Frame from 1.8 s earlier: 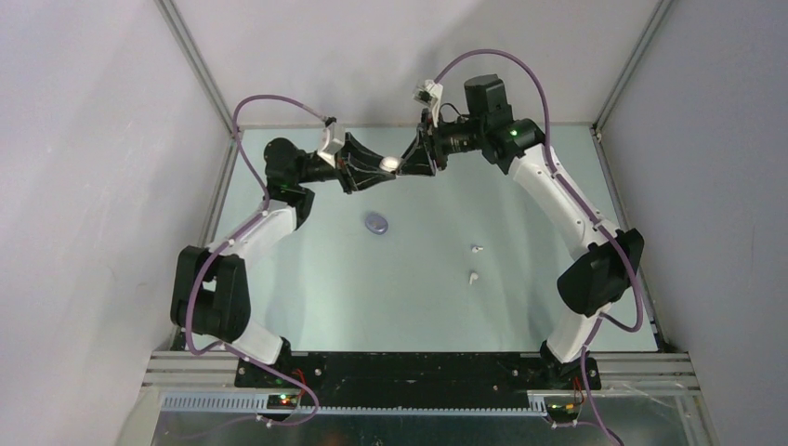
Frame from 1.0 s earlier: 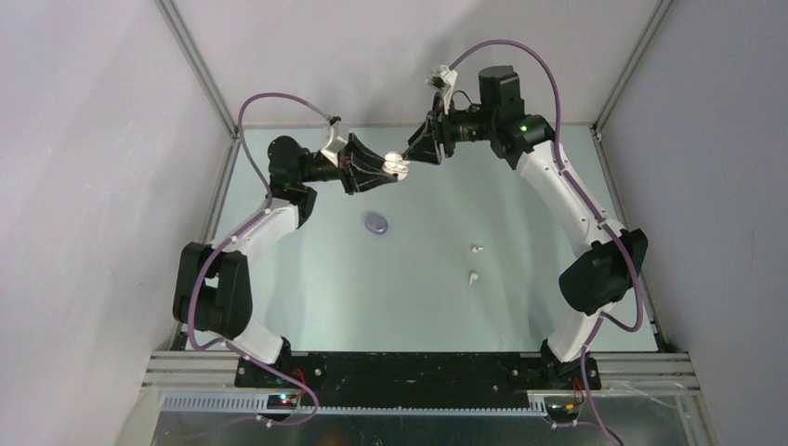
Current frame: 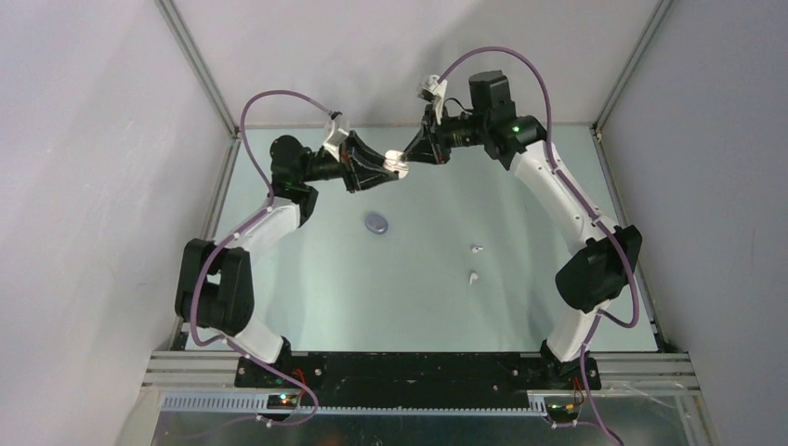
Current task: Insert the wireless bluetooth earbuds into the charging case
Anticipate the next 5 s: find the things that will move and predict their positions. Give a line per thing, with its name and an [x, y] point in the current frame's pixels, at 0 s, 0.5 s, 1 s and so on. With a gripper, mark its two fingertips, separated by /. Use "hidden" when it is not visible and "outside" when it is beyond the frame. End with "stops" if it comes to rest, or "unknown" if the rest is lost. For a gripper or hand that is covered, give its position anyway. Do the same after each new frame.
white charging case: [395, 164] [394, 164] [394, 163] [395, 163] [395, 163] [394, 162] [395, 159] [387, 160] [377, 160] [372, 163] [372, 166]
robot's left gripper: [399, 168]/[399, 174] [397, 164]/[399, 176] [396, 165]/[398, 174] [396, 166]/[398, 176] [396, 167]/[398, 176] [396, 168]/[397, 174] [397, 166]/[398, 172] [393, 163]/[394, 168] [379, 170]/[380, 174] [373, 171]/[375, 175] [373, 174]/[375, 178]
robot's right gripper: [402, 157]/[402, 155] [403, 155]/[404, 152] [401, 155]/[402, 153] [402, 153]/[403, 151] [402, 154]/[402, 151] [401, 154]/[401, 151] [408, 138]/[415, 119] [465, 226]/[467, 220] [478, 248]/[480, 245] [482, 240]/[484, 237] [476, 246]/[477, 243]

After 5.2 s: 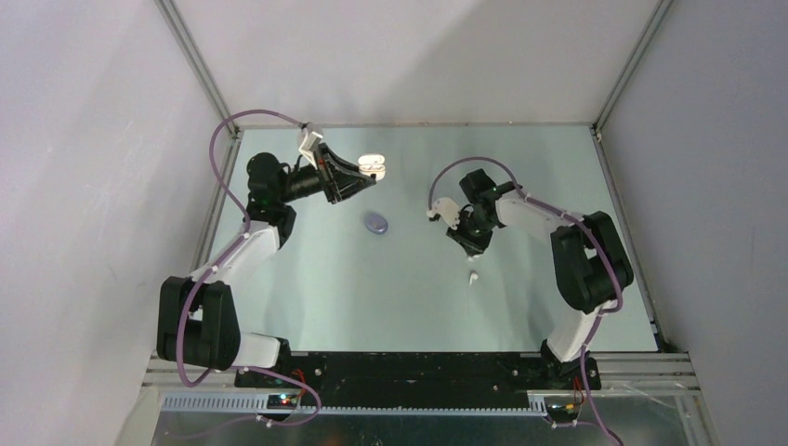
white charging case: [372, 168] [372, 170] [372, 174] [371, 178] [370, 179] [369, 180] [368, 180] [371, 158] [394, 142] stops
white earbud: [472, 255] [472, 255] [472, 255] [472, 255] [472, 255] [472, 255] [471, 256] [454, 199] [410, 135] [388, 138] [389, 139]
robot's left gripper: [373, 174]/[375, 178] [373, 177]/[375, 181] [373, 181]/[375, 185] [372, 185]/[374, 189] [370, 186]/[372, 189] [370, 187]/[372, 190] [369, 187]/[372, 191] [372, 167]/[374, 171] [397, 150]/[398, 156] stops
robot's right gripper: [469, 254]/[470, 251] [476, 251]/[478, 246] [479, 245]/[481, 241] [467, 248]/[469, 238] [467, 258]/[471, 249] [465, 259]/[468, 251] [467, 257]/[468, 254] [450, 196]/[450, 196] [411, 131]/[411, 131] [389, 131]/[389, 131] [389, 132]/[389, 132]

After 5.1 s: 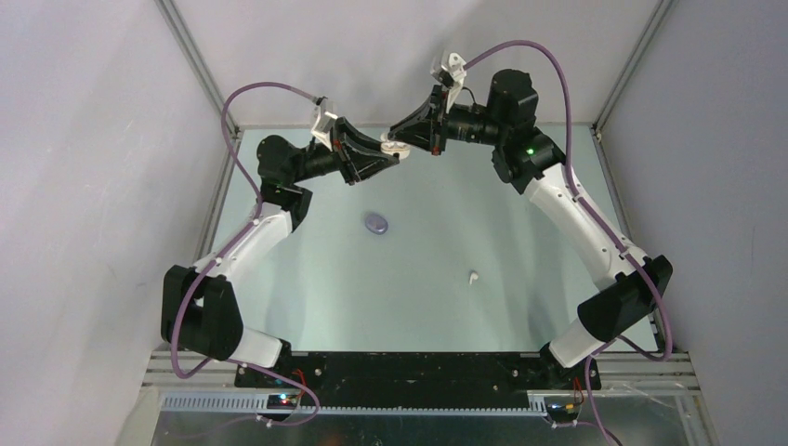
white charging case: [394, 145] [394, 145] [393, 145] [393, 144] [389, 143] [380, 146] [376, 154] [374, 162] [373, 166] stops
white earbud: [389, 139] [388, 142] [387, 145] [387, 147] [383, 147] [376, 150] [371, 158] [369, 164] [368, 168] stops
robot's left gripper: [398, 152]/[399, 158] [398, 151]/[399, 157] [398, 152]/[399, 158] [397, 151]/[399, 157] [395, 150]/[397, 156] [381, 152]/[383, 158] [377, 163]/[380, 169] [374, 169]/[377, 174] [373, 174]/[375, 179] stops
robot's right gripper: [389, 132]/[389, 132] [387, 138]/[387, 138] [385, 141]/[386, 139] [389, 144]/[392, 136] [416, 145]/[418, 134] [472, 247]/[472, 242] [467, 266]/[470, 261] [475, 268]/[486, 267] [471, 268]/[481, 269] [470, 274]/[481, 275] [472, 279]/[479, 279]

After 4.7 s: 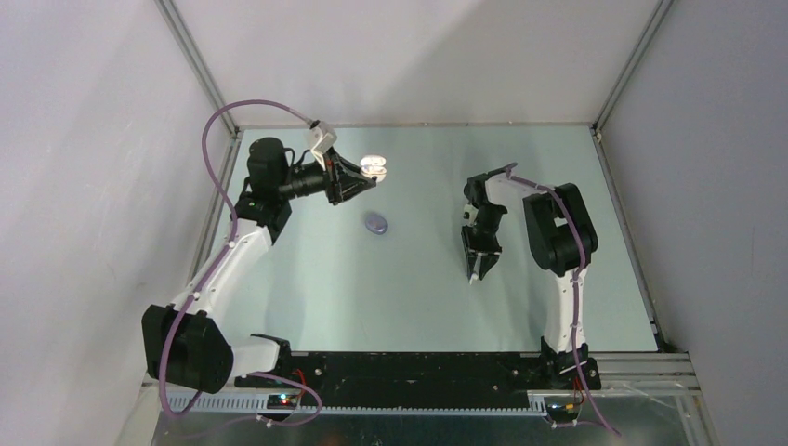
white charging case: [373, 169] [373, 171] [383, 159] [388, 157] [388, 169] [386, 187] [384, 204] stops
white earbud: [368, 171] [368, 174] [378, 162] [383, 159] [382, 172] [380, 190] [377, 204] stops
white earbud: [473, 277] [472, 275] [450, 190] [434, 190] [419, 190] [409, 194] [401, 204] [397, 209] [393, 209] stops
robot's left gripper: [372, 176]/[375, 181] [372, 179]/[375, 183] [382, 167]/[383, 173] [388, 162]/[388, 169] [390, 168]/[391, 176] [383, 193]/[382, 201] [380, 208]/[377, 216] stops
robot's right gripper: [470, 277]/[480, 278] [470, 275]/[475, 275] [448, 189]/[450, 187] [433, 191]/[432, 184] [412, 194]/[409, 187] [409, 194]/[407, 187] [402, 208]/[398, 203] [398, 212]/[394, 207] [393, 211]/[389, 206] stops

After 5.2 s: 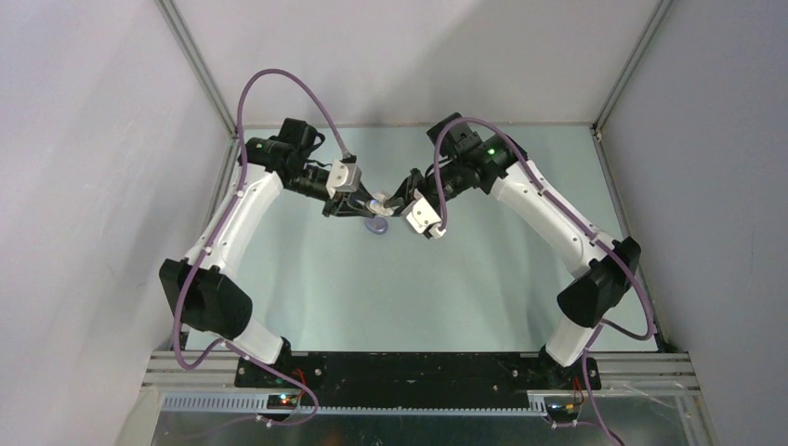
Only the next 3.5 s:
white charging case: [380, 205] [379, 206] [381, 204] [385, 188] [386, 163] [396, 163] [425, 210] [425, 232]
robot's left gripper: [378, 207]/[376, 215] [379, 208]/[376, 215] [382, 206]/[380, 214] [386, 187]/[384, 194] [389, 171]/[388, 176] [393, 180]/[395, 180] [429, 220]/[433, 220] [416, 235]/[431, 233]
robot's right gripper: [389, 212]/[385, 208] [389, 215]/[383, 207] [393, 209]/[380, 190] [425, 195]/[425, 163] [429, 173]/[437, 158] [462, 169]/[479, 162] [469, 188]/[486, 186] [474, 185]/[491, 186]

